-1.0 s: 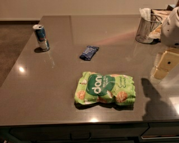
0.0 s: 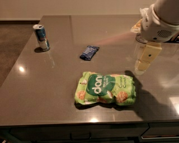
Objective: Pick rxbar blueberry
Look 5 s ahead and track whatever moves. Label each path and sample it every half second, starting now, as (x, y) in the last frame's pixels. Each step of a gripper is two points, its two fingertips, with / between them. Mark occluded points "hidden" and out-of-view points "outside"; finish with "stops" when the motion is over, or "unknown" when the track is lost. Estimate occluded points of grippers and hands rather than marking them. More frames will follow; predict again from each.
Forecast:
blue RXBAR snack bar: (89, 53) (89, 53) (89, 53) (89, 53) (89, 53) (89, 53) (89, 53) (89, 53) (89, 53) (91, 54) (93, 55)
robot gripper: (139, 73)/(132, 30) (123, 67)/(113, 29) (109, 63)/(97, 31) (102, 62)/(87, 33) (97, 60)/(81, 35) (95, 60)/(77, 38) (97, 60)/(78, 40) (98, 60)/(80, 42) (97, 60)/(82, 45) (93, 56)/(87, 50) (93, 51)/(91, 50)

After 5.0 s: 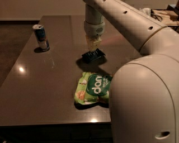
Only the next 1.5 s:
blue RXBAR snack bar: (93, 55) (92, 52) (90, 47) (89, 43)
robot gripper: (93, 51)/(91, 50) (93, 47)/(91, 46) (92, 41)/(90, 40) (91, 38)/(89, 37)

